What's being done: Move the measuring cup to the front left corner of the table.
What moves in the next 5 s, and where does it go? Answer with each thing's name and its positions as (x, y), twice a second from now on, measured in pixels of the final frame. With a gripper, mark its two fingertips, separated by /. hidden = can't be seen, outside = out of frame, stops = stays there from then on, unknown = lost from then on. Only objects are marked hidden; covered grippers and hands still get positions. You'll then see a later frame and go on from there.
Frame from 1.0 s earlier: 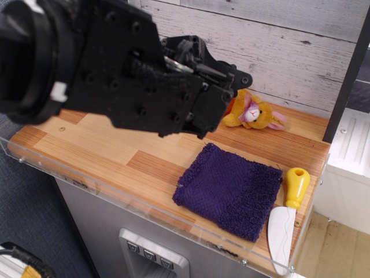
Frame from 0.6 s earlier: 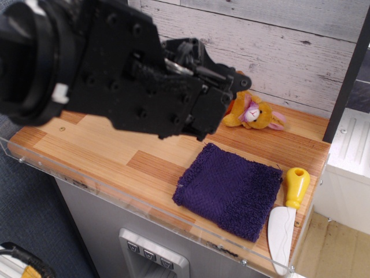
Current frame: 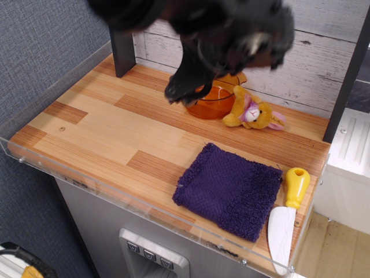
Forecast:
orange transparent measuring cup: (210, 92) (210, 92) (210, 92) (210, 92) (218, 94) (228, 98) (238, 101) (230, 88) (194, 21) (113, 52) (90, 75)
yellow plush rabbit: (252, 112) (252, 112) (252, 112) (252, 112) (257, 119) (264, 129) (271, 138) (273, 142) stops
black robot gripper: (169, 98)/(183, 104) (164, 84)/(176, 94) (155, 76)/(166, 86) (164, 83)/(173, 94) (175, 94)/(185, 102) (183, 103)/(195, 108) (192, 112)/(205, 115) (177, 99)/(194, 101) (135, 42)/(150, 42) (61, 83)/(77, 80) (36, 98)/(55, 97)

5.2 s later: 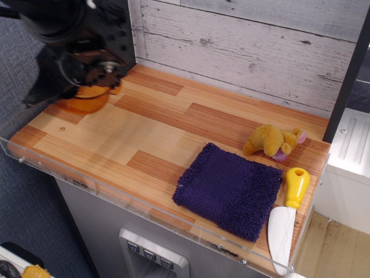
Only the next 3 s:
orange transparent measuring cup: (81, 84) (96, 106) (91, 119) (92, 126) stops
black robot gripper: (25, 105)/(46, 103) (37, 126)/(60, 125) (32, 138)/(56, 138) (33, 141)/(58, 143) (37, 120)/(59, 124) (41, 93)/(60, 100) (43, 78)/(60, 85)

